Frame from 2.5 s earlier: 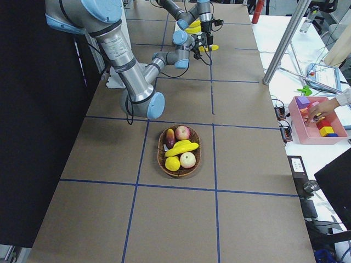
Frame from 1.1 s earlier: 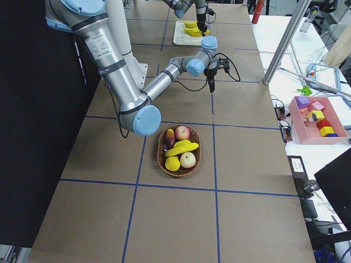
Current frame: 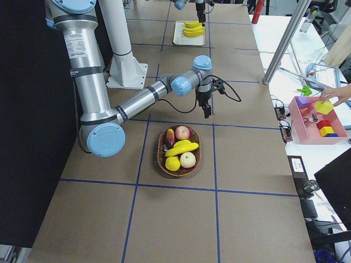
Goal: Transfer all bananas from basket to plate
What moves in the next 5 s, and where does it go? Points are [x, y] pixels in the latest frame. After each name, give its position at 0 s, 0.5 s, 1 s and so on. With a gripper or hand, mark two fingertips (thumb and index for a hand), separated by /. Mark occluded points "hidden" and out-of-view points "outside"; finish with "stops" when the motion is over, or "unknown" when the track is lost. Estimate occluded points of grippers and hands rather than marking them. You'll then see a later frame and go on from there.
yellow banana: [182, 149] [182, 149] [182, 149] [182, 149] [182, 149] [182, 149] [183, 147] [188, 134] [193, 121] [198, 104] [203, 85]
yellow block: [324, 107] [321, 110] [319, 112] [318, 113] stops
human hand: [322, 102]/[320, 100] [320, 105]/[316, 103] [318, 108]/[313, 107] [316, 109]/[312, 108] [316, 110]/[312, 108] [318, 111]/[312, 109] [324, 114]/[315, 110] [323, 123]/[317, 120] [323, 133]/[319, 131] [322, 131]/[319, 129] [321, 127]/[318, 125]
robot's left gripper: [199, 23]/[202, 27] [202, 23]/[204, 26] [202, 23]/[205, 26] [202, 23]/[205, 26] [202, 23]/[205, 26] [202, 23]/[205, 26] [202, 23]/[205, 26] [202, 23]/[205, 26] [203, 23]/[206, 26] [207, 24]/[210, 27] [210, 29]/[214, 30]
robot's right gripper: [201, 107]/[206, 118] [188, 126]/[195, 138] [182, 132]/[188, 145] [180, 139]/[185, 152] [177, 142]/[181, 153] [175, 144]/[180, 154] [176, 147]/[178, 153] [178, 143]/[180, 148] [185, 123]/[187, 128] [195, 99]/[198, 104] [200, 79]/[201, 84]

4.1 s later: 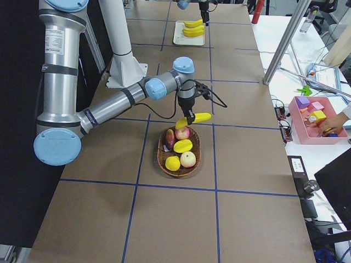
yellow banana: [194, 119] [199, 101] [204, 82] [208, 67] [207, 60] [206, 53] [206, 48] [206, 47] [206, 47] [206, 44] [204, 41]
red block: hidden hidden hidden [323, 125] [322, 126] [321, 127] [320, 128] [318, 130] [311, 135] stops
human hand: [323, 134]/[319, 133] [322, 130]/[319, 128] [321, 126]/[318, 124] [320, 123]/[317, 122] [319, 124]/[316, 122] [319, 125]/[315, 122] [320, 125]/[316, 122] [322, 125]/[316, 122] [318, 128]/[309, 124] [317, 131]/[308, 126] [315, 133]/[307, 128]
robot's left gripper: [203, 23]/[206, 26] [208, 25]/[211, 27] [210, 30]/[214, 31] [210, 34]/[214, 34] [211, 40]/[215, 40] [210, 45]/[214, 45] [208, 48]/[213, 48] [209, 50]/[212, 50] [210, 50]/[212, 50] [211, 48]/[213, 48] [209, 42]/[211, 42]
robot's right gripper: [187, 119]/[190, 124] [197, 95]/[199, 100] [200, 77]/[201, 82] [202, 65]/[203, 70] [203, 53]/[203, 59] [200, 50]/[201, 55] [200, 47]/[200, 52] [200, 46]/[200, 51] [199, 44]/[200, 52] [200, 44]/[201, 57] [206, 61]/[207, 74]

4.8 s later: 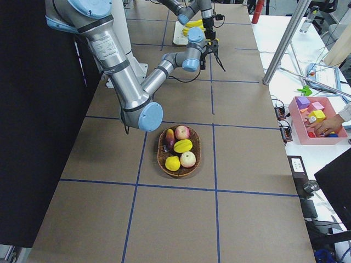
yellow banana: [206, 43] [201, 39] [196, 35] [193, 35] stops
red block: [311, 135] [312, 135] [312, 135] [316, 130] [320, 124] [321, 126] stops
human hand: [316, 133]/[307, 128] [314, 134]/[307, 129] [312, 134]/[306, 129] [314, 129]/[308, 125] [317, 122]/[312, 119] [317, 124]/[312, 121] [318, 126]/[312, 123] [324, 123]/[319, 120] [332, 118]/[327, 116] outside outside
robot's left gripper: [210, 46]/[212, 46] [208, 37]/[210, 38] [199, 32]/[202, 34] [196, 31]/[200, 34] [198, 24]/[202, 30] [204, 7]/[204, 13] outside outside stops
robot's right gripper: [203, 54]/[204, 67] [209, 71]/[210, 84] [211, 84]/[214, 95] [212, 88]/[215, 99] [214, 94]/[218, 106] [215, 109]/[221, 121] [211, 132]/[218, 146] [201, 155]/[208, 172] [200, 158]/[207, 176] [198, 159]/[204, 178] [197, 160]/[203, 178]

